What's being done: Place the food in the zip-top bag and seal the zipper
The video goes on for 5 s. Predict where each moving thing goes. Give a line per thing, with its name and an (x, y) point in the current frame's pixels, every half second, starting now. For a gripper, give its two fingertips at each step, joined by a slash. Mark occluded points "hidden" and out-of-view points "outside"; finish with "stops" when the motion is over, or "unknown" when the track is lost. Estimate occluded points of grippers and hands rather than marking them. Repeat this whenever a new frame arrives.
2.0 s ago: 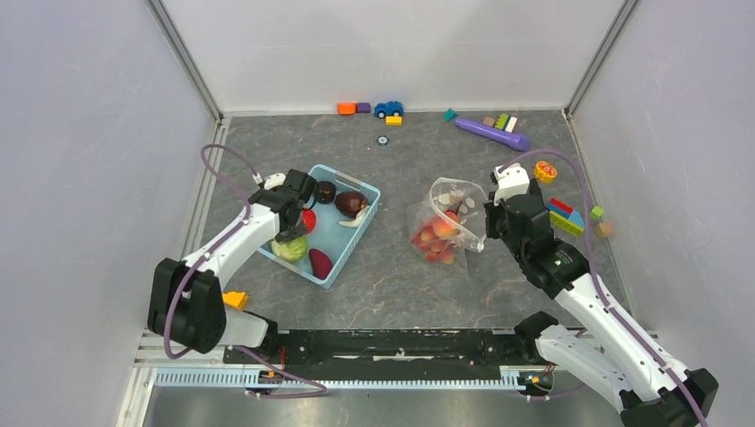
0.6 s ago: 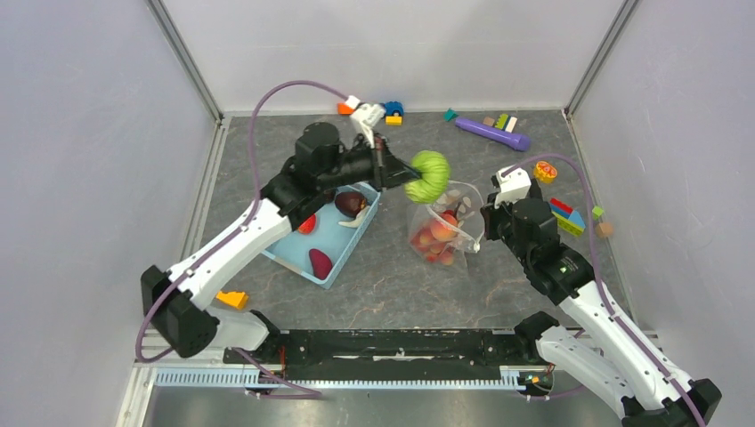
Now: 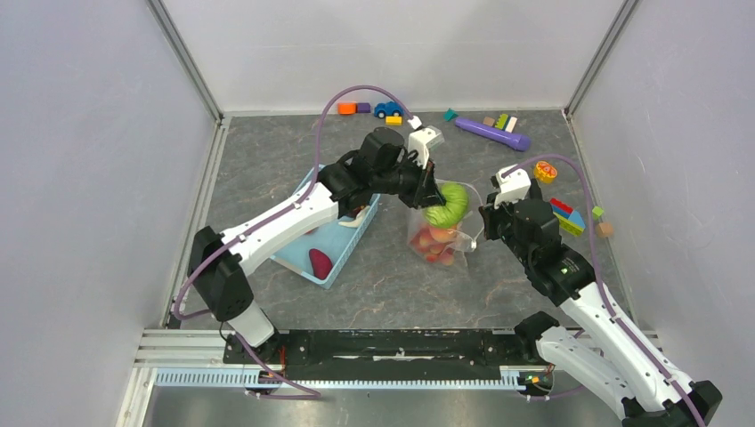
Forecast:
green cabbage: (446, 205) (452, 210) (438, 207) (428, 207) (431, 214) stops
bunch of red-orange fruit: (434, 241) (436, 242) (444, 236) (451, 233) (461, 237) stops
left gripper: (435, 206)/(445, 201) (441, 211)/(454, 208) (434, 210)/(448, 205) (430, 210)/(445, 204) (440, 216)/(457, 215) (441, 217)/(458, 218) (416, 212)/(428, 203) (364, 209)/(376, 199) (325, 214)/(341, 208) (311, 221)/(330, 215) (302, 222)/(327, 215)

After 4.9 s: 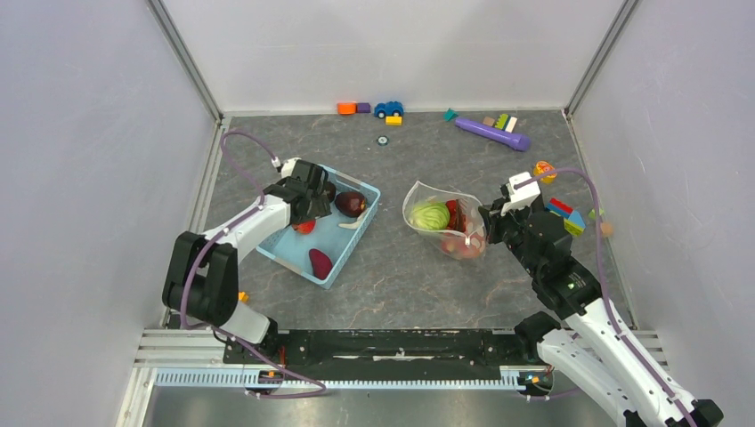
red tomato: (304, 222) (304, 222) (304, 222) (304, 223) (306, 218) (325, 202) (395, 178) (443, 200) (458, 217) (454, 229) (454, 238)
left gripper: (303, 222)/(327, 215) (297, 225)/(326, 217) (296, 227)/(325, 220) (294, 229)/(321, 223) (296, 225)/(321, 218) (318, 213)/(337, 203) (388, 203)/(405, 189) (432, 221)/(450, 212) (451, 235)/(470, 230) (446, 239)/(466, 236) (427, 238)/(443, 225)

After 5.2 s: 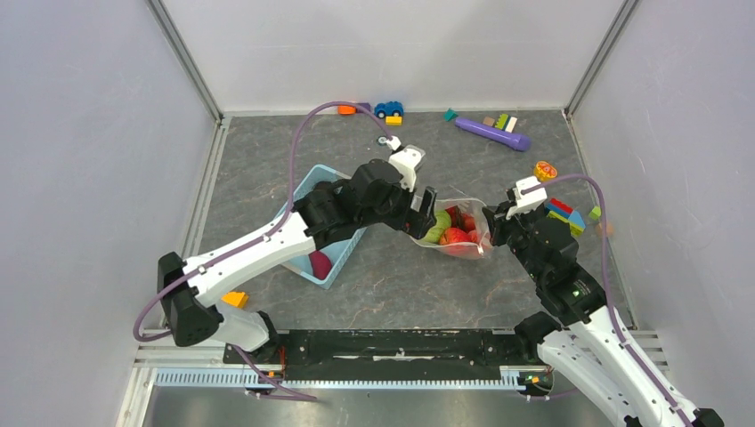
dark red apple: hidden (350, 203) (350, 203) (350, 203) (350, 203) (350, 203) (353, 205) (351, 206) (352, 206) (357, 207) (365, 210)
left gripper: (419, 237)/(433, 219) (369, 225)/(380, 210) (336, 210)/(351, 200) (322, 202)/(342, 194) (322, 203)/(342, 194) (329, 204)/(349, 195) (337, 211)/(359, 196) (338, 215)/(361, 199) (340, 216)/(364, 199) (347, 216)/(370, 200) (357, 218)/(380, 204)

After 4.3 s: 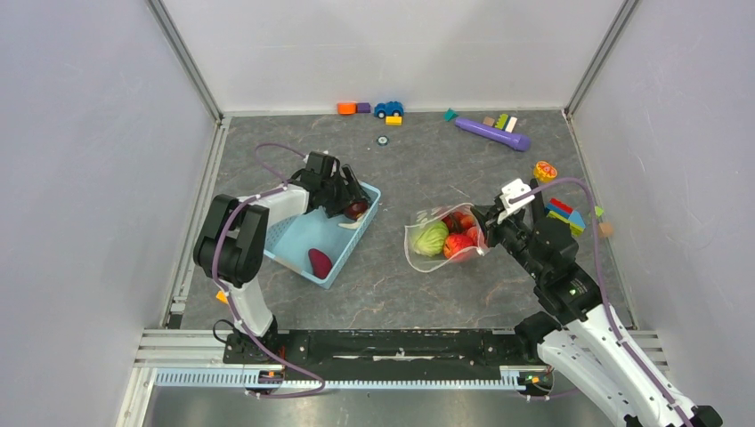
green cabbage: (431, 238) (432, 240) (433, 241) (435, 242) (435, 242) (430, 235) (431, 228) (437, 228) (439, 230) (440, 226) (424, 217)
red tomato: (458, 247) (460, 247) (463, 247) (465, 247) (465, 246) (458, 247) (455, 248) (460, 250) (464, 250) (462, 249) (439, 246)
dark red apple: (355, 206) (363, 209) (371, 212) (403, 213) (440, 222) hidden (429, 236) (431, 238) (434, 241) (435, 236) (442, 225)
bunch of red-orange fruit: (467, 229) (469, 229) (470, 230) (472, 230) (475, 230) (474, 233) (474, 234) (475, 232) (474, 231) (474, 232) (444, 244)
left gripper: (343, 215)/(367, 199) (354, 217)/(377, 203) (364, 220)/(387, 206) (397, 229)/(419, 216) (435, 243)/(456, 234) (443, 245)/(462, 237) (441, 243)/(460, 234) (431, 242)/(451, 232) (417, 240)/(429, 233) (409, 235)/(413, 232) (418, 212)/(423, 208)
right gripper: (470, 206)/(472, 210) (471, 203)/(473, 207) (472, 200)/(475, 204) (476, 195)/(478, 199) (472, 194)/(474, 198) (465, 198)/(467, 202) (466, 201)/(468, 205) (473, 202)/(476, 205) (480, 202)/(482, 206) (481, 209)/(483, 212) (477, 223)/(480, 227)

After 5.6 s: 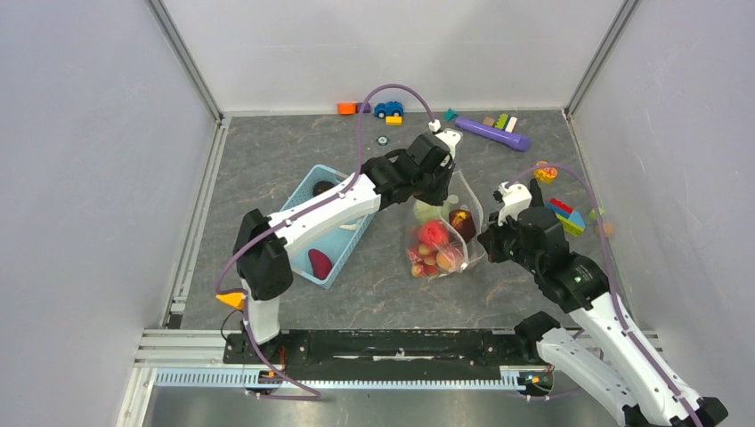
left gripper: (438, 203)/(445, 198) (396, 202)/(408, 195) (354, 201)/(372, 191) (322, 201)/(344, 190) (319, 203)/(343, 193) (317, 205)/(341, 195) (315, 204)/(338, 195) (313, 200)/(332, 192) (315, 198)/(337, 190) stops
right gripper: (477, 236)/(480, 239) (473, 231)/(476, 235) (470, 227)/(472, 230) stops

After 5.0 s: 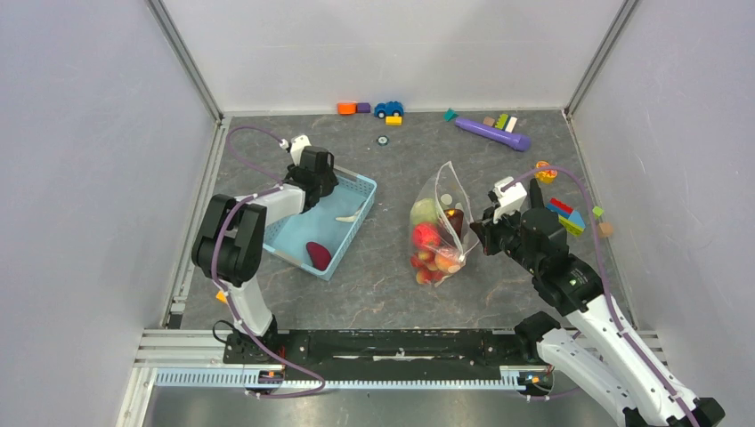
dark round plum: hidden hidden hidden (429, 183) (442, 198) hidden hidden (438, 204) (441, 204) stops
left gripper: (315, 199)/(335, 186) (314, 198)/(334, 187) (318, 192)/(337, 182) (394, 196)/(414, 181) (434, 212)/(453, 200) (440, 215)/(458, 206) (436, 215)/(454, 205) (428, 220)/(446, 205) (354, 227)/(376, 217) (318, 235)/(339, 225) (311, 242)/(336, 230)

